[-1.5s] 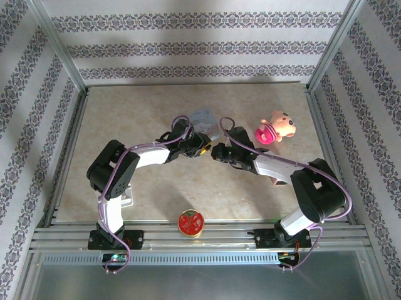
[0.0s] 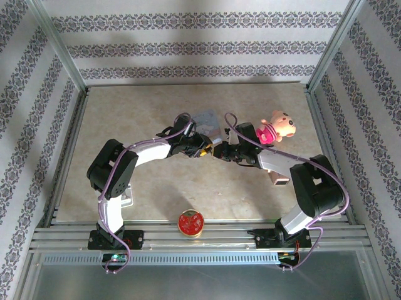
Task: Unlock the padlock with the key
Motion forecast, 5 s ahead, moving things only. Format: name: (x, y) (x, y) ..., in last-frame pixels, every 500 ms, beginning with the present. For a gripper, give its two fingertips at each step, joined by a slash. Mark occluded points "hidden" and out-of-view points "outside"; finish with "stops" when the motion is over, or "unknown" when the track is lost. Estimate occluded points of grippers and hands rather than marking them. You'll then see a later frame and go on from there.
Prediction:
small black padlock: (210, 149) (210, 149) (210, 149) (210, 148) (209, 148) (208, 147) (207, 146) (205, 145) (204, 144) (203, 143) (201, 148)
robot's left gripper: (208, 151)/(211, 146) (208, 151)/(212, 147) (208, 151)/(212, 147) (208, 150)/(212, 146) (207, 152)/(215, 141) (206, 151)/(215, 140) (202, 150)/(211, 140) (200, 145)/(206, 139) (201, 140)/(203, 138) (201, 141)/(201, 140) (199, 147)/(199, 147)
robot's right gripper: (213, 153)/(213, 153) (213, 153)/(214, 153) (212, 151)/(212, 151) (212, 150)/(212, 150) (209, 149)/(209, 149) (209, 148)/(209, 148) (208, 148)/(208, 148) (207, 146)/(207, 146) (206, 144)/(206, 144) (205, 145)/(207, 146) (207, 146)/(211, 148)

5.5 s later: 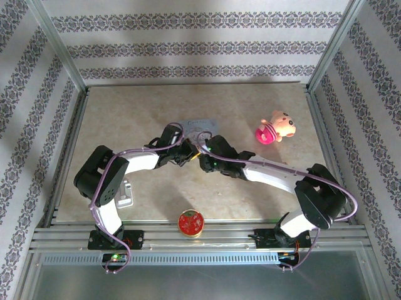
light blue tin box: (199, 135) (200, 136) (200, 136) (198, 136) (196, 135) (195, 134) (193, 132) stops
robot's left gripper: (198, 154)/(198, 153) (199, 155)/(199, 155) (199, 155)/(199, 155) (199, 155)/(199, 155) (198, 155)/(199, 154) (197, 154)/(198, 153) (193, 157)/(199, 152) (186, 161)/(201, 150) (180, 155)/(196, 145) (167, 152)/(184, 142) (161, 146)/(178, 137)
robot's right gripper: (203, 161)/(208, 161) (199, 162)/(204, 160) (201, 162)/(206, 160) (204, 161)/(204, 161) (203, 162)/(203, 162) (200, 160)/(200, 160) (200, 157)/(200, 157) (201, 155)/(202, 155) (202, 151)/(207, 152) (196, 150)/(207, 150) (197, 153)/(207, 152)

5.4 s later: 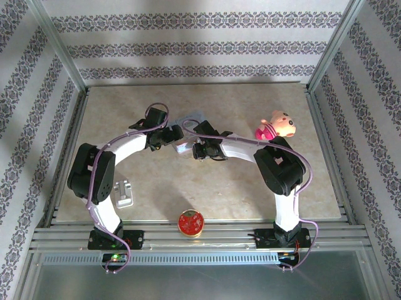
light blue tin box: (190, 131) (189, 131) (188, 131) (188, 130) (187, 130) (187, 129) (186, 128) (183, 124) (179, 120) stops
small black padlock: (197, 152) (196, 152) (196, 151) (196, 151) (196, 149) (196, 146) (196, 144) stops
small silver key: (199, 159) (198, 159) (197, 158) (196, 157) (195, 155) (193, 150) (191, 147) stops
robot's left gripper: (161, 143)/(179, 136) (165, 141)/(178, 136) (167, 140)/(178, 136) (169, 139)/(177, 136) (169, 140)/(176, 136) (169, 140)/(176, 136) (169, 140)/(176, 137) (165, 137)/(171, 133) (159, 130)/(166, 125) (157, 129)/(166, 123) (159, 121)/(165, 117)
robot's right gripper: (198, 153)/(206, 152) (200, 152)/(204, 151) (197, 151)/(200, 151) (197, 149)/(200, 150) (197, 147)/(200, 148) (197, 141)/(197, 142) (201, 141)/(201, 141) (206, 137)/(211, 139) (199, 117)/(210, 120) (194, 111)/(202, 113) (194, 118)/(199, 119)

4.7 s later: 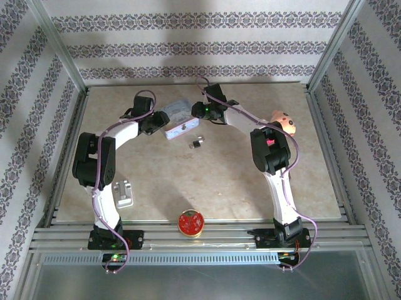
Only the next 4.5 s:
robot's left gripper: (160, 125)/(166, 121) (158, 121)/(164, 117) (149, 124)/(165, 114) (122, 132)/(140, 122) (106, 148)/(126, 139) (104, 154)/(126, 148) (116, 147)/(137, 146) (121, 141)/(141, 142) (123, 139)/(143, 141) (124, 139)/(144, 141)
robot's right gripper: (194, 113)/(199, 114) (193, 122)/(197, 123) (193, 121)/(206, 123) (213, 124)/(234, 126) (236, 136)/(259, 139) (255, 142)/(279, 146) (262, 141)/(286, 145) (264, 144)/(287, 147) (259, 142)/(281, 143) (266, 136)/(288, 139)

